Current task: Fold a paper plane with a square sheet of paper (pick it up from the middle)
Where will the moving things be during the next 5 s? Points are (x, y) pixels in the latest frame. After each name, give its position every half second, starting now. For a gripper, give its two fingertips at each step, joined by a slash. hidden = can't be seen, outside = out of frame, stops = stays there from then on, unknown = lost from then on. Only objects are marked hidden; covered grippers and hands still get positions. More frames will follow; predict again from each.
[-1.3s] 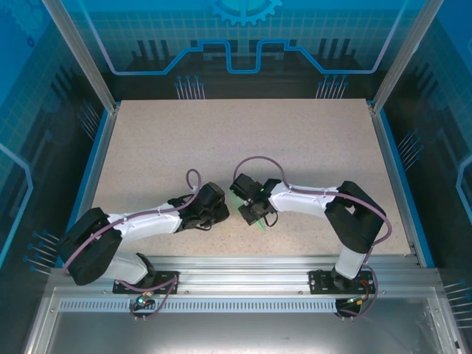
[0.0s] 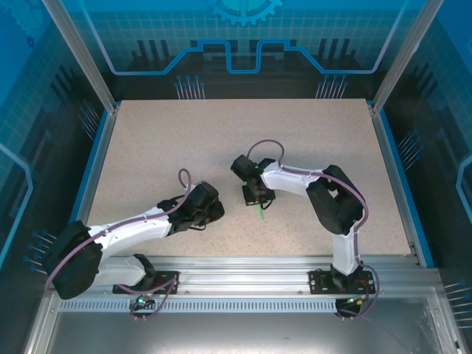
green paper plane: (254, 191) (254, 190) (254, 190) (254, 190) (254, 190) (254, 190) (254, 191) (254, 192) (255, 188) (263, 173) (263, 175)
robot's left gripper: (215, 211)/(220, 210) (215, 211)/(220, 209) (213, 211)/(218, 209) (202, 201)/(212, 198) (194, 203)/(205, 200) (192, 204)/(204, 200) (190, 206)/(202, 202) stops
robot's right gripper: (258, 201)/(258, 201) (257, 200)/(260, 200) (254, 179)/(265, 177) (302, 166)/(328, 166) (264, 196)/(280, 195) (248, 198)/(263, 195) (252, 193)/(268, 190) (250, 201)/(261, 199) (258, 197)/(259, 197) (266, 181)/(269, 181) (260, 184)/(271, 183)

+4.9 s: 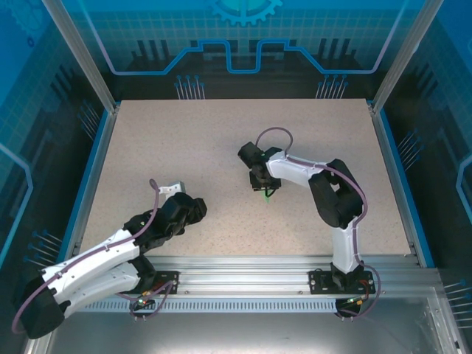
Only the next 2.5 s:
robot's left gripper: (189, 208)/(201, 204) (176, 197)/(197, 192) (141, 180)/(166, 174) (149, 173)/(174, 171) (151, 169)/(175, 168) (150, 168)/(175, 166)
robot's right gripper: (261, 186)/(271, 185) (277, 157)/(307, 157) (316, 179)/(342, 179) (303, 171)/(328, 167) stops

